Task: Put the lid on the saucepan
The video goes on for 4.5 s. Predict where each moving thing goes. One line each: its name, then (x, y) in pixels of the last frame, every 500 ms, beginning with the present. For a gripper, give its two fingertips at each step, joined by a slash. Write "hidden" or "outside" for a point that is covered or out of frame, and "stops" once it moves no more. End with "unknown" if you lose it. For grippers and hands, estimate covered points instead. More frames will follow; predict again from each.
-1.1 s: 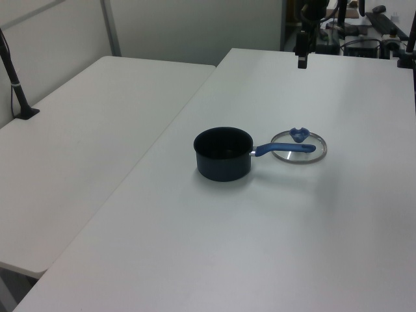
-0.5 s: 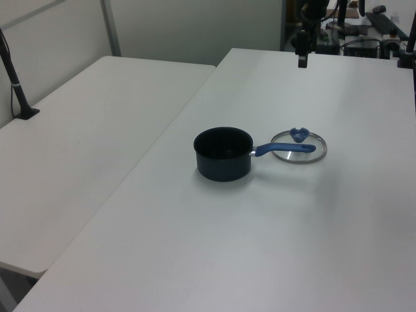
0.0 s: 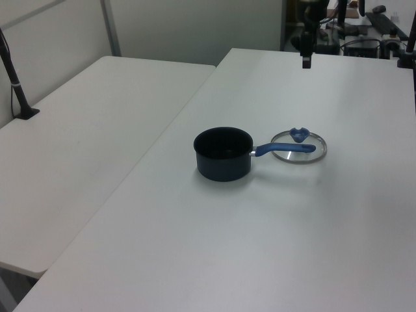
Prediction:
glass lid with blue knob: (299, 146) (299, 146) (299, 146) (299, 145) (289, 127) (263, 108) (238, 118) (224, 135) (225, 138) (228, 142)
gripper: (312, 52)/(306, 68) (310, 88)/(313, 102) (303, 122)/(308, 137) (301, 130)/(304, 142) (296, 125)/(299, 135) (269, 85)/(269, 94) (238, 108)/(236, 118) (230, 124)/(227, 134) (229, 122)/(226, 135) (228, 110)/(224, 126)

